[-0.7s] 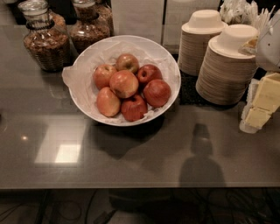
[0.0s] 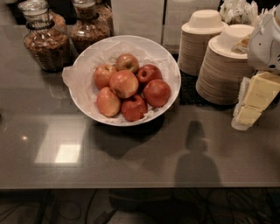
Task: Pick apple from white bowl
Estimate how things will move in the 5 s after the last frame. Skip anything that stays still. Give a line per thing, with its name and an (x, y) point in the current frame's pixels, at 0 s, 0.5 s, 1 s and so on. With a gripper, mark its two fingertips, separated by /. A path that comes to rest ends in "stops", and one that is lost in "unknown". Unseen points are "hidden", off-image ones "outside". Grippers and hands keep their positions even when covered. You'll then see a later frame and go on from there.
robot gripper with yellow fingers: (239, 128)/(233, 49) (208, 126)/(202, 46) (186, 125)/(179, 44) (169, 123)/(161, 42) (148, 124)/(139, 51) (140, 120)/(134, 51) (136, 117)/(132, 51) (132, 116)/(132, 52) (128, 113)/(129, 56) (124, 105)/(125, 65) (122, 99)/(124, 70)

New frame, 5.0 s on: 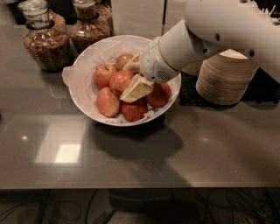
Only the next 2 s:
red-yellow apple: (123, 84) (123, 84) (124, 82) (126, 74) (129, 52)
robot gripper with yellow fingers: (122, 99)/(124, 70) (122, 99)/(124, 70) (124, 98)/(124, 68) (127, 92)/(125, 57) (133, 77)/(126, 32)

